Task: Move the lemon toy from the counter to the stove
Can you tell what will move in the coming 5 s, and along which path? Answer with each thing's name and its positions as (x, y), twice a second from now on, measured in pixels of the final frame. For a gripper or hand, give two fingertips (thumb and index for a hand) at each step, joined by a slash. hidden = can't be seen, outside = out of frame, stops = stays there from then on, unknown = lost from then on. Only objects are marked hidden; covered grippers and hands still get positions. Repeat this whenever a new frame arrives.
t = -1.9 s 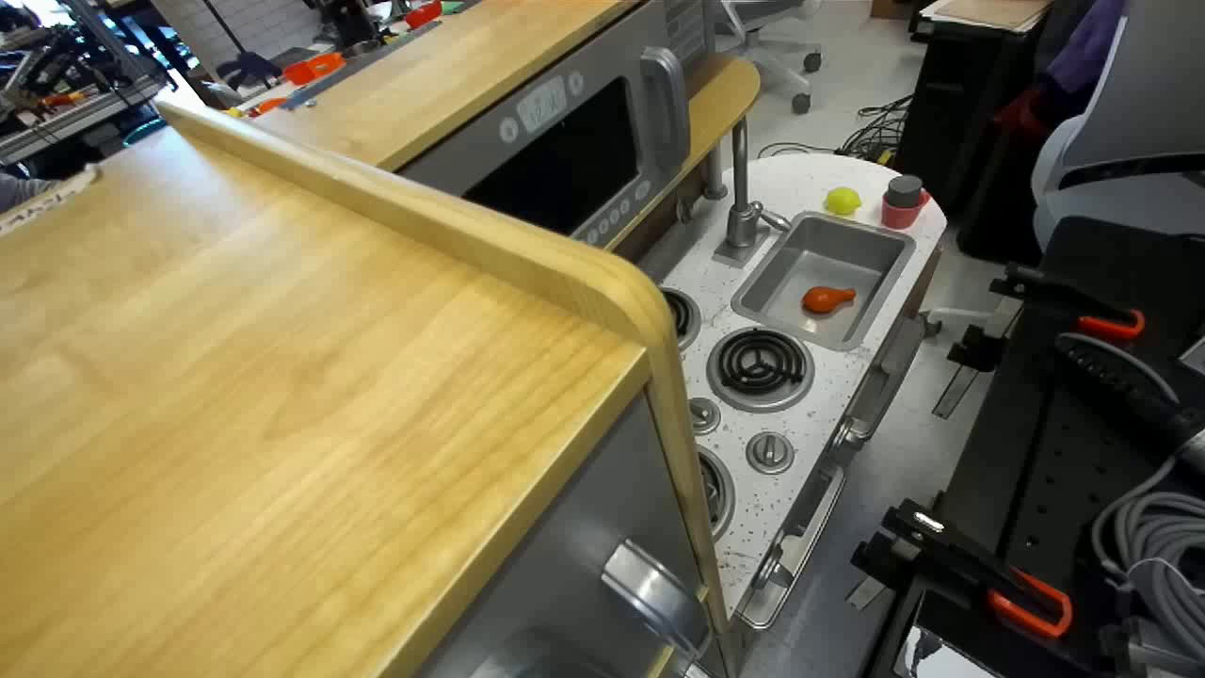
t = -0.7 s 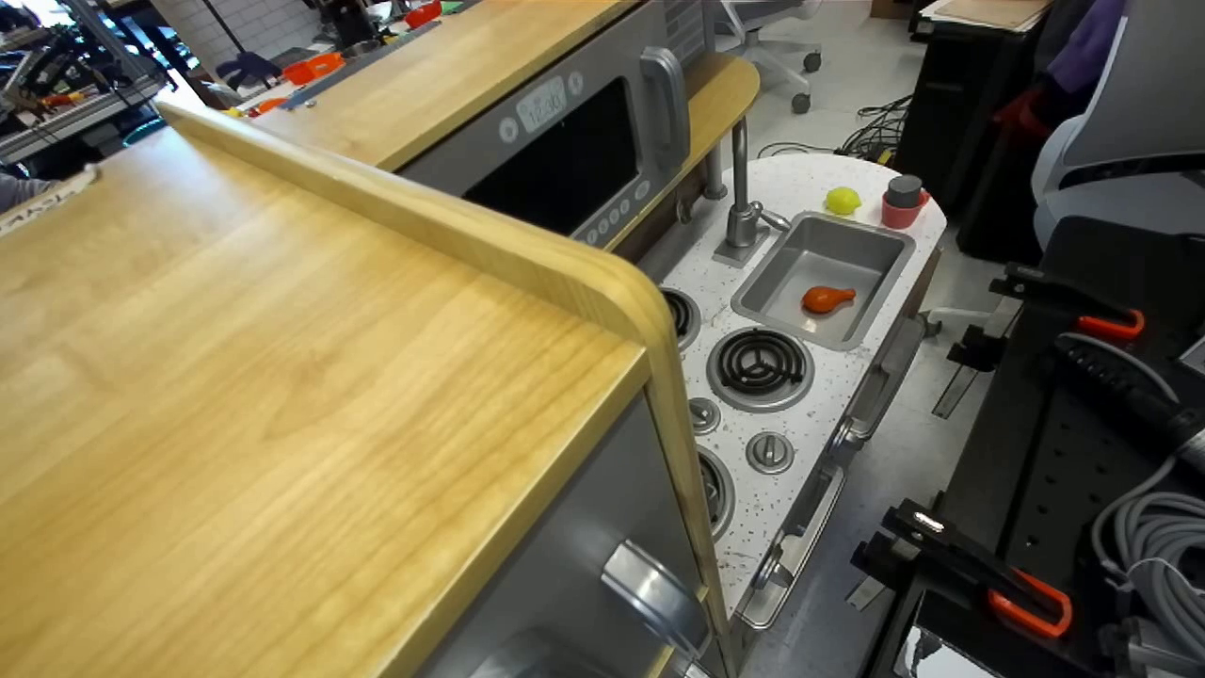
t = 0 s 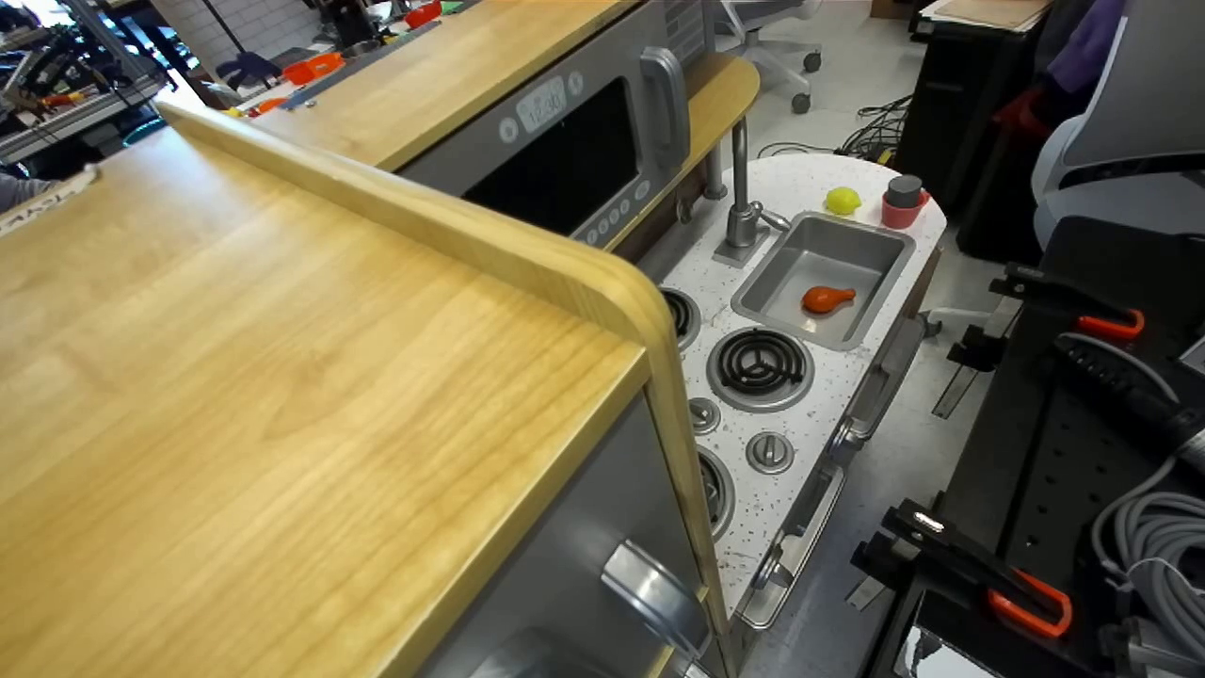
white VR controller: hidden hidden hidden hidden hidden hidden hidden (1157, 17) (1147, 29) (1164, 35) (1147, 61)
human hand on the right: outside outside outside outside outside outside outside (1154, 6)/(1125, 10) (1145, 12)/(1115, 12) (1161, 18)/(1129, 18) (1141, 46)/(1105, 45)
gripper: outside outside outside outside/(1184, 48) (1163, 83)/(1084, 120) (1047, 103)/(970, 128) (990, 109)/(916, 126) (935, 117)/(869, 135) (878, 143)/(819, 160) (869, 153)/(823, 181) (896, 150)/(854, 185)

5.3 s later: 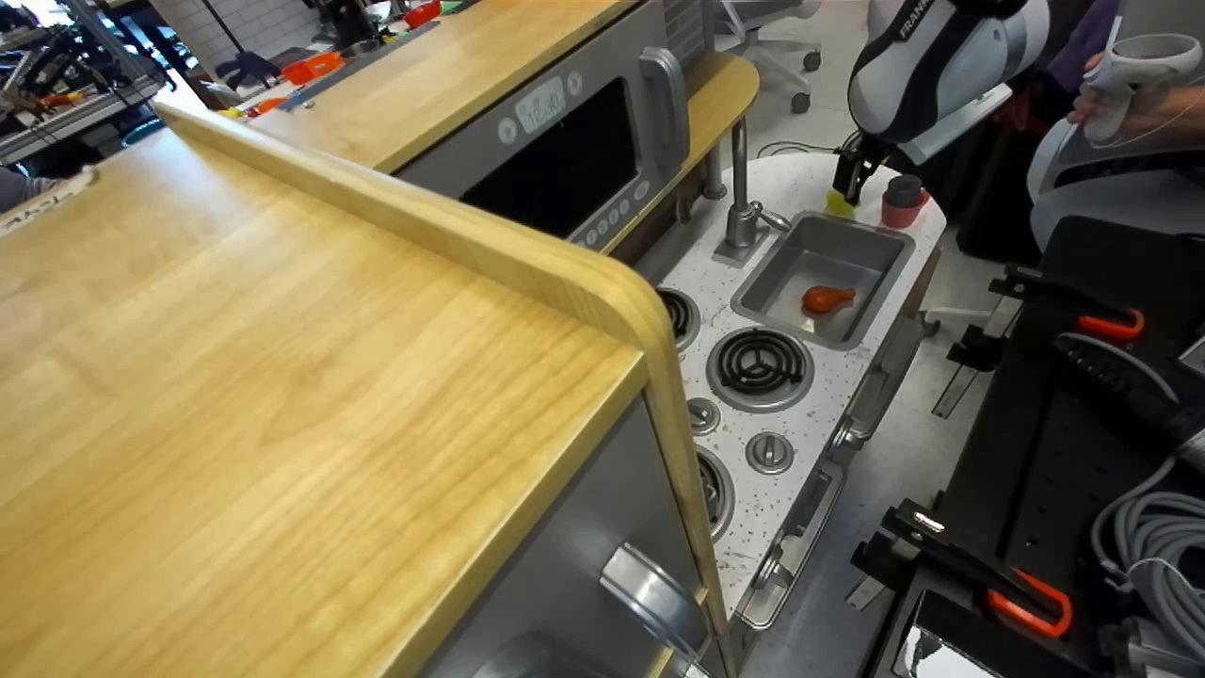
yellow toy lemon: (842, 200) (842, 200) (844, 194) (846, 187) (846, 194) (844, 239) (841, 283) (829, 304) (812, 309) (795, 316) (776, 335)
gripper: (895, 168)/(853, 201) (883, 181)/(839, 210) (867, 190)/(836, 210) (853, 194)/(833, 207) (858, 176)/(837, 189) (843, 207)/(824, 220) (838, 280)/(822, 294) (850, 327)/(843, 345) (834, 311)/(835, 333) (800, 306)/(803, 329) (781, 327)/(784, 350)

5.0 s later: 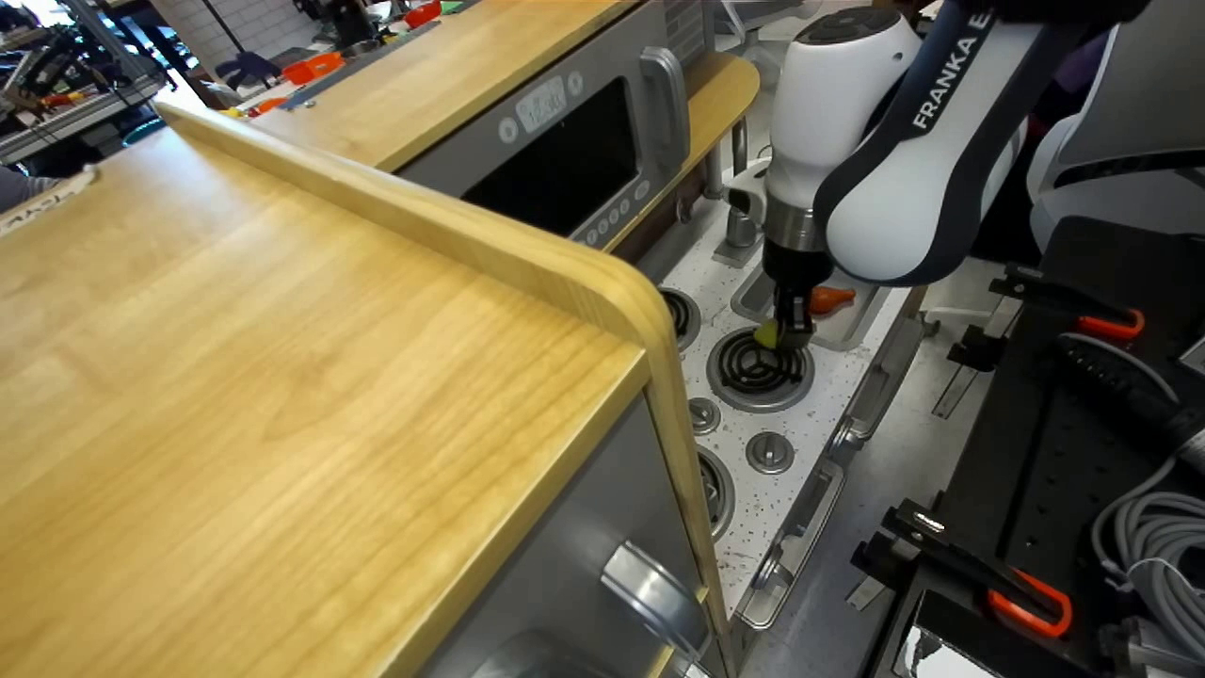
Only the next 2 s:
gripper: (781, 327)/(784, 350) (768, 340)/(772, 364) (777, 313)/(786, 362) (809, 236)/(810, 290) (896, 170)/(874, 225)

